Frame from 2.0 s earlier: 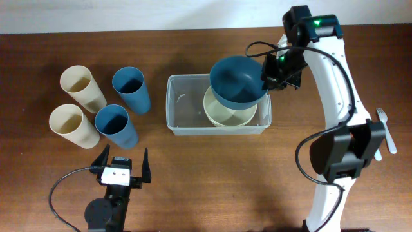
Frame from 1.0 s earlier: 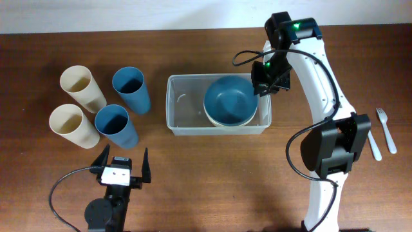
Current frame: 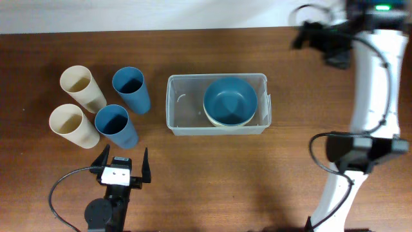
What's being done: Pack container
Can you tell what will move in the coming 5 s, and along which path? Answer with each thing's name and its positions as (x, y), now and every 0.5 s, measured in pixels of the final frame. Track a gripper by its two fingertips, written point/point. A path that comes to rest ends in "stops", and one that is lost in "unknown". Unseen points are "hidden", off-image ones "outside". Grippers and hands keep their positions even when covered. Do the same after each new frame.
robot's left gripper: (109, 145)/(145, 148) (109, 145)/(145, 148) (109, 145)/(145, 148) (109, 145)/(145, 148) (109, 145)/(145, 148) (91, 137)/(133, 138) (61, 137)/(116, 138) (62, 110)/(121, 122) (97, 65)/(137, 72) (109, 107)/(142, 101) (106, 116)/(140, 109)
robot's right gripper: (300, 44)/(329, 59) (383, 42)/(403, 69) outside outside (406, 83)/outside stops

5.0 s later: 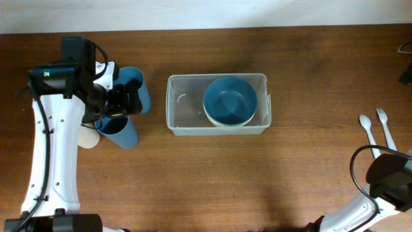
blue cup: (117, 126) (117, 126) (117, 126) (117, 126) (116, 131) (118, 133) (127, 84) (139, 66) (156, 54) (166, 72) (173, 86)
robot's left gripper: (106, 116)/(140, 109) (113, 124)/(146, 118) (114, 126)/(147, 122) (117, 128)/(145, 124) (129, 126)/(129, 126) (131, 126)/(132, 126) (138, 78)/(139, 78) (150, 67)/(150, 67) (163, 50)/(164, 50) (179, 67)/(180, 67) (186, 84)/(186, 84)

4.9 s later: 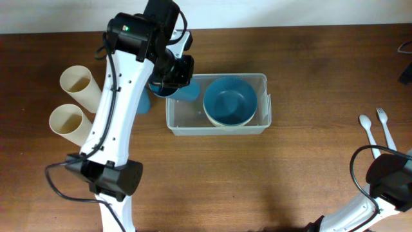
blue cup: (173, 85) (172, 88) (177, 82) (187, 85) (193, 87) (190, 86) stops
robot's left gripper: (185, 83)/(185, 83) (184, 84)/(185, 84) (186, 79)/(187, 79) (186, 83)/(187, 83) (187, 86)/(188, 86) (186, 72)/(187, 72) (146, 52)/(165, 50) (110, 57)/(146, 50) (95, 91)/(130, 76) (97, 98)/(126, 74) (106, 104)/(132, 80)

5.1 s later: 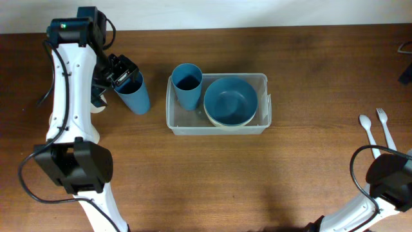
blue cup: (131, 90) (131, 90) (131, 87) (131, 74) (130, 62) (138, 39) (164, 38) (182, 47) (182, 53) (179, 59) (176, 65)
robot's left gripper: (107, 105)/(133, 81) (109, 109)/(134, 87) (111, 111)/(134, 91) (123, 100)/(123, 99) (121, 78)/(122, 78) (115, 45)/(116, 45) (153, 42)/(154, 42) (161, 55)/(162, 55) (161, 63)/(161, 63) (159, 67)/(160, 67) (157, 72)/(158, 72)

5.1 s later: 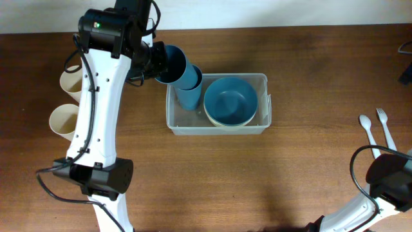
blue cup: (175, 66) (186, 84) stops
robot's left gripper: (157, 72)/(158, 72) (155, 72)/(160, 71) (123, 70)/(146, 63) (61, 77)/(99, 61) (59, 89)/(98, 76) (78, 106)/(112, 92) (66, 122)/(100, 107) (67, 131)/(102, 119) (72, 127)/(103, 118) (82, 124)/(94, 121) (89, 128)/(90, 128)

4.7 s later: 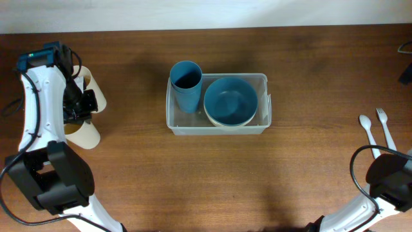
cream cup: (75, 126) (81, 132) (77, 94) (118, 96) (159, 97) (176, 105) (178, 111) (177, 114) stops
robot's left gripper: (86, 124)/(89, 124) (94, 127)/(94, 127) (93, 86)/(94, 86) (146, 82)/(147, 82) (169, 95)/(170, 95) (189, 101)/(190, 101) (182, 104)/(184, 104) (177, 106)/(180, 106) (157, 100)/(157, 100) (154, 107)/(154, 107) (160, 114)/(160, 114)

